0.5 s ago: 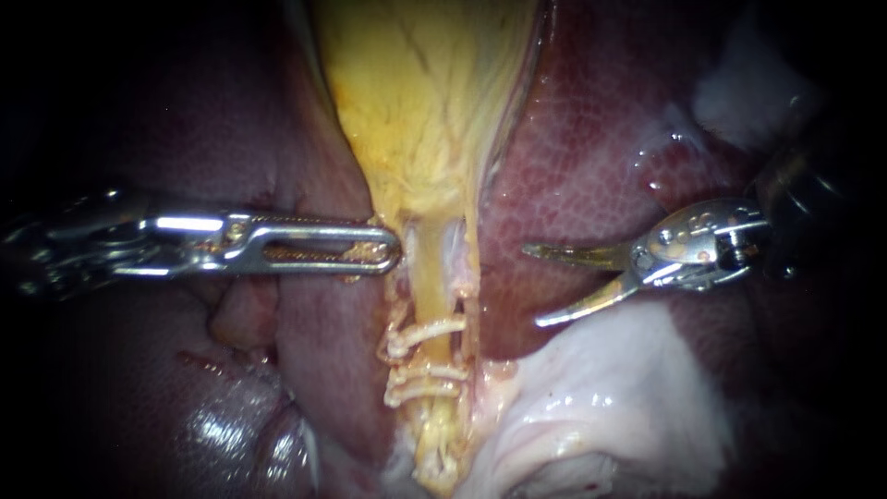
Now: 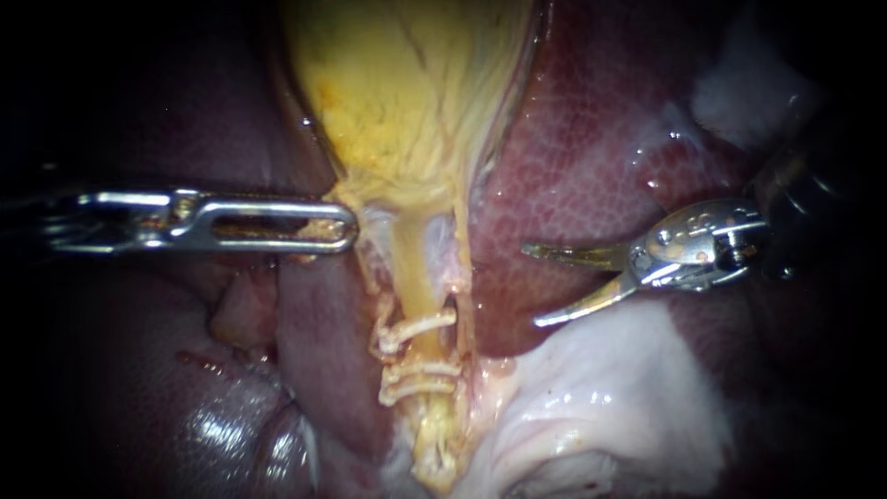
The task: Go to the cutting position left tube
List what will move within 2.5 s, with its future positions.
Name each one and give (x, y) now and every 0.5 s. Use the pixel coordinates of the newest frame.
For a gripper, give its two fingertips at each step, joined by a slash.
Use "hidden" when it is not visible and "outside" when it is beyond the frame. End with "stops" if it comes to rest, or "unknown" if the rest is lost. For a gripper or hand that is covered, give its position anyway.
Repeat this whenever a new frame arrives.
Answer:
left gripper: (358, 225)/(355, 233) (335, 216)/(333, 225) (331, 215)/(328, 223) (334, 216)/(331, 225) (334, 201)/(331, 209) (346, 204)/(344, 212)
right gripper: (523, 251)/(535, 323) (456, 294)/(463, 363) (439, 319)/(446, 380) (428, 322)/(410, 373) (403, 353)/(391, 403) (377, 352)/(360, 396)

